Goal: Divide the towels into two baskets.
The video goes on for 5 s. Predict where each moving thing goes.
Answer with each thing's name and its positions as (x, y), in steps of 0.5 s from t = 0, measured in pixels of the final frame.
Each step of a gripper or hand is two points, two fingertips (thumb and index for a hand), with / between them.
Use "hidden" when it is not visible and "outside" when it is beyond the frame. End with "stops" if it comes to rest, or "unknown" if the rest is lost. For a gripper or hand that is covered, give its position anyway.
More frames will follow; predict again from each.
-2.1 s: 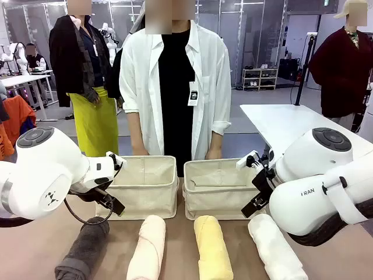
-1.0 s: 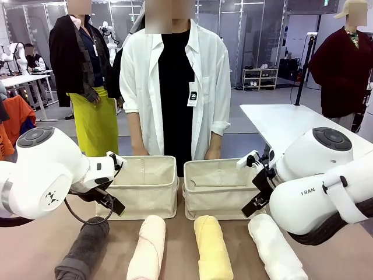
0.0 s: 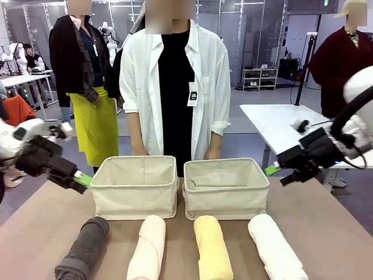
hand on the left: (148, 163)/(143, 171) (149, 163)/(144, 171) (152, 162)/(147, 171) (160, 161)/(156, 170) (158, 161)/(153, 170) (156, 161)/(151, 170) (153, 162)/(149, 170) (145, 164)/(141, 172) stops
hand on the right: (205, 164)/(209, 173) (205, 164)/(209, 173) (207, 162)/(212, 171) (216, 158)/(220, 167) (217, 155)/(223, 165) (219, 151)/(225, 163) (220, 148)/(228, 160) (213, 149)/(222, 161) stops
robot's left gripper: (88, 183)/(85, 190) (29, 179)/(34, 194) outside stops
robot's right gripper: (283, 184)/(270, 172) (339, 199)/(333, 177) outside outside outside outside (370, 203)/(359, 180) (324, 205)/(302, 190) (300, 227)/(274, 218) (285, 233)/(259, 227) (280, 244)/(253, 240)

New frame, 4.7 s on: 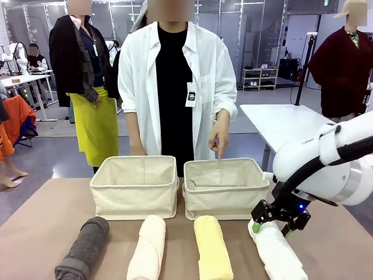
white rolled towel: (277, 250) (281, 251) (285, 244) (292, 226) (284, 197) (279, 191) (273, 184) (258, 173) (237, 167) (228, 175) (223, 178)
hand on the right: (211, 148)/(219, 160) (212, 148)/(221, 160) (211, 148)/(220, 160) (210, 148)/(219, 160) (210, 148)/(219, 160) (210, 148)/(219, 161) (211, 149)/(220, 161) (210, 148)/(219, 161) (208, 150)/(217, 162) (208, 156)/(215, 167) (210, 162)/(215, 171)
robot's right gripper: (283, 237)/(256, 231) (278, 248)/(255, 246) (272, 247)/(262, 247) (278, 219)/(268, 221) (261, 197)/(258, 204) (261, 204)/(262, 213) (261, 202)/(261, 211) (239, 173)/(241, 180) (222, 170)/(223, 175) (215, 180)/(216, 185) (212, 177)/(214, 187)

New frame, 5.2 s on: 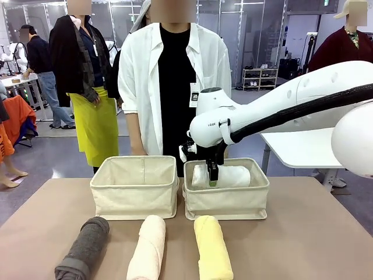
white rolled towel: (221, 177) (218, 182) stops
hand on the left: (147, 163)/(142, 172) (146, 164)/(142, 173) (146, 164)/(142, 173) (146, 164)/(142, 173) (146, 163)/(142, 172) (147, 163)/(142, 172) (147, 163)/(142, 172) (149, 163)/(144, 172) (150, 161)/(145, 170) (148, 156)/(144, 167) (147, 152)/(142, 164)
hand on the right: (211, 163)/(215, 172) (210, 164)/(214, 173) (208, 164)/(212, 173) (207, 164)/(211, 173) (207, 164)/(211, 173) (207, 164)/(211, 173) (206, 164)/(210, 173) (207, 164)/(211, 173) (210, 164)/(214, 173) (216, 163)/(221, 172) (223, 163)/(227, 172)
robot's right gripper: (211, 173)/(213, 185) (212, 167)/(215, 181) (212, 170)/(215, 183) (212, 170)/(214, 183) (212, 169)/(215, 182) (222, 154)/(220, 165) (257, 176)/(252, 175) (317, 194)/(320, 181) (363, 214)/(371, 196) stops

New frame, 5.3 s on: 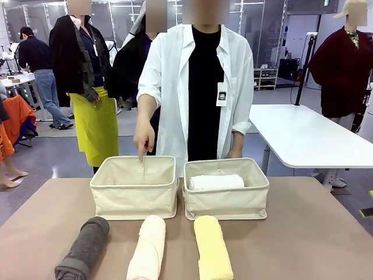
dark gray rolled towel: (83, 251) (83, 251) (83, 251) (83, 251) (83, 251) (83, 251) (83, 251) (84, 251) (79, 247) (62, 231) (51, 213)
hand on the left: (146, 149)/(141, 162) (141, 151)/(137, 164) (136, 152)/(133, 166) (135, 153)/(133, 166) stops
hand on the right: (227, 163)/(231, 172) (218, 163)/(222, 172) (209, 164)/(213, 173) stops
robot's left gripper: outside (1, 185)/(1, 198) (39, 205)/(25, 212) (72, 218)/(52, 222) (90, 226)/(67, 230) (96, 237)/(73, 239) (100, 248)/(76, 248) (98, 251)/(84, 252) (95, 250)/(87, 250) (77, 234)/(71, 230) (65, 215)/(67, 206)

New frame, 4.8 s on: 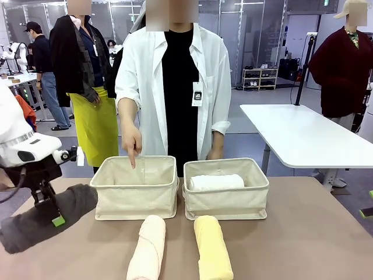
dark gray rolled towel: (48, 219) (55, 204) (68, 176) (108, 156) (134, 157) (136, 164) (139, 172) (146, 185) stops
hand on the left: (136, 155)/(133, 169) (137, 155)/(135, 168) (138, 155)/(135, 168) (139, 155)/(137, 169) (143, 155)/(140, 167) (146, 157)/(143, 168) (146, 162)/(142, 171) stops
robot's left gripper: (62, 225)/(61, 218) (68, 208)/(70, 198) (74, 189)/(77, 179) (113, 161)/(118, 153) (137, 164)/(141, 158) (138, 172)/(142, 165) (135, 176)/(143, 163) (134, 175)/(141, 159) (135, 176)/(142, 160) (135, 176)/(142, 160) (114, 158)/(119, 145)

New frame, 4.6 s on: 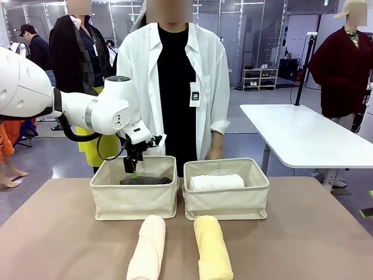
hand on the left: (144, 163)/(140, 172) (144, 164)/(140, 172) (144, 164)/(140, 173) (145, 164)/(141, 172) (152, 163)/(147, 172) (162, 161)/(158, 170) (167, 160)/(162, 169) (165, 159)/(161, 169) (158, 160)/(153, 170) (148, 162)/(144, 171) (147, 162)/(143, 171)
hand on the right: (206, 162)/(210, 171) (207, 162)/(211, 171) (207, 163)/(211, 171) (208, 163)/(212, 172) (209, 163)/(214, 172) (217, 142)/(220, 152) (222, 138)/(226, 150) (221, 150)/(228, 165) (217, 149)/(225, 163) (209, 149)/(219, 163) (208, 149)/(219, 163)
robot's left gripper: (134, 175)/(141, 159) (108, 155)/(113, 144) (68, 159)/(69, 161) (33, 172)/(40, 183) (31, 181)/(39, 193) stops
robot's right gripper: (363, 213)/(372, 196) (363, 213)/(372, 196) (363, 213)/(372, 196) (363, 213)/(372, 196) (363, 213)/(372, 196) (363, 213)/(372, 196) (363, 213)/(372, 196) (339, 200)/(344, 182) (277, 197)/(268, 179) (244, 216)/(226, 203) (231, 230)/(210, 221)

